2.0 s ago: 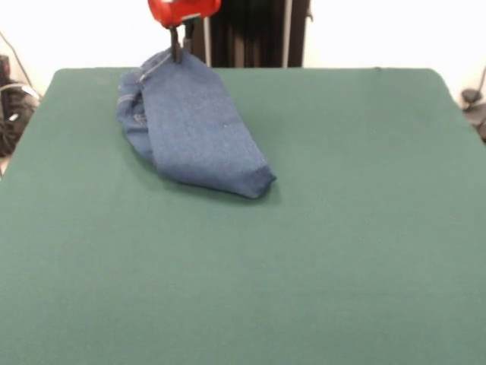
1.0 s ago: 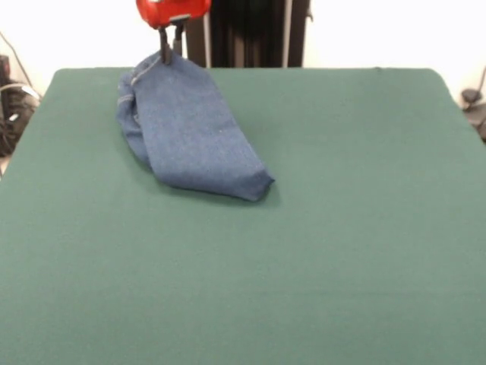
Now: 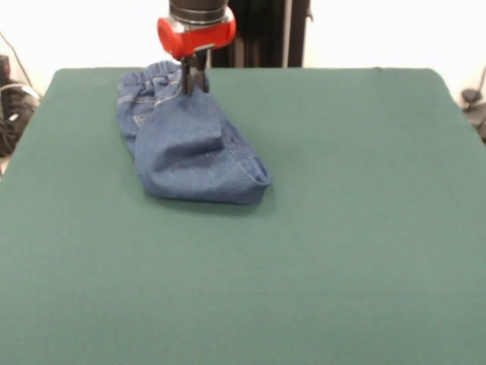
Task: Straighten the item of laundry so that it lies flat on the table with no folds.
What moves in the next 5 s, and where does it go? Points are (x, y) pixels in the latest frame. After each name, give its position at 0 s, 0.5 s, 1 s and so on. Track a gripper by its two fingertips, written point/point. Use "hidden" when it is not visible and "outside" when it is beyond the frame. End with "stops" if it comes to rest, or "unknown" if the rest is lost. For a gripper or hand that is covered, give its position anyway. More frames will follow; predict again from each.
blue denim jeans: (190, 138) (188, 139) (185, 142) (182, 145) (182, 149) (183, 153) (185, 158) (188, 160) (190, 157) stops
gripper: (197, 92)/(196, 92) (193, 96)/(192, 96) (178, 103)/(177, 103) (170, 120)/(169, 120) (181, 141)/(180, 141) (190, 155)/(189, 156) (198, 170)/(197, 171) (202, 184)/(201, 184) (215, 193)/(214, 193) (220, 195)/(219, 196) (215, 194)/(214, 194)

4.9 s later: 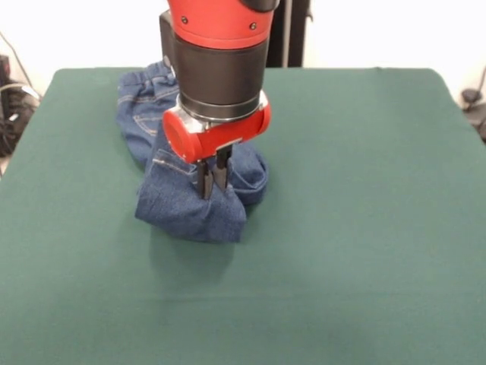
blue denim jeans: (191, 155) (192, 156) (194, 157) (192, 161) (191, 164) (191, 167) (195, 168) (197, 168) (197, 169) (195, 191) (192, 213)
gripper: (217, 193)/(215, 194) (220, 197)/(219, 197) (229, 204)/(228, 205) (216, 222)/(215, 223) (206, 231)/(205, 232) (203, 242)/(202, 243) (217, 249)/(216, 249) (229, 248)/(227, 249) (229, 249)/(227, 249) (247, 240)/(214, 257) (255, 236)/(220, 254)

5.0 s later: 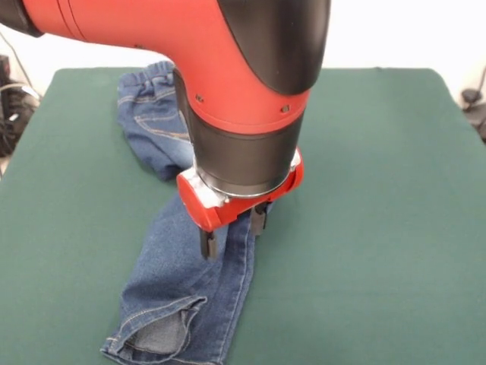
gripper: (255, 236)/(220, 254) (242, 224)/(204, 241) (220, 209)/(180, 225) (210, 194)/(171, 209) (202, 208)/(165, 221) (150, 209)/(114, 219) (141, 204)/(105, 214) (150, 193)/(115, 202) (149, 180)/(115, 189) (145, 175)/(113, 184) (143, 172)/(112, 180)

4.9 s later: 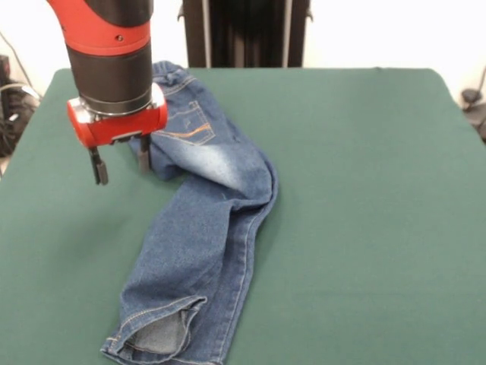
gripper: (143, 172)/(111, 181) (149, 164)/(119, 173) (158, 147)/(129, 155) (165, 132)/(137, 140) (165, 151)/(136, 158) (174, 162)/(147, 170) (178, 167)/(152, 175) (182, 180)/(157, 189) (173, 189)/(173, 189) (172, 188)/(172, 188) (184, 182)/(160, 192)

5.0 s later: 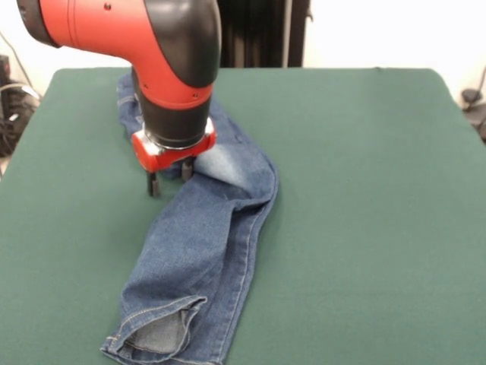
gripper: (184, 182)/(160, 192) (185, 181)/(161, 191) (190, 180)/(165, 190) (195, 179)/(170, 189) (199, 178)/(174, 187) (206, 170)/(181, 179) (212, 172)/(186, 182) (212, 192)/(187, 202) (211, 194)/(186, 204) stops

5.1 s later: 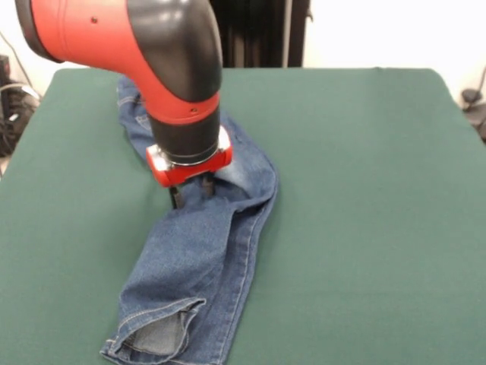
gripper: (210, 197)/(184, 207) (186, 207)/(186, 207) (186, 207)/(186, 207) (186, 207)/(186, 207) (186, 207)/(186, 207) (185, 207)/(185, 207) (185, 207)/(185, 207) (185, 206)/(185, 206) (176, 208)/(176, 208) (148, 206)/(148, 206) (140, 210)/(140, 210)

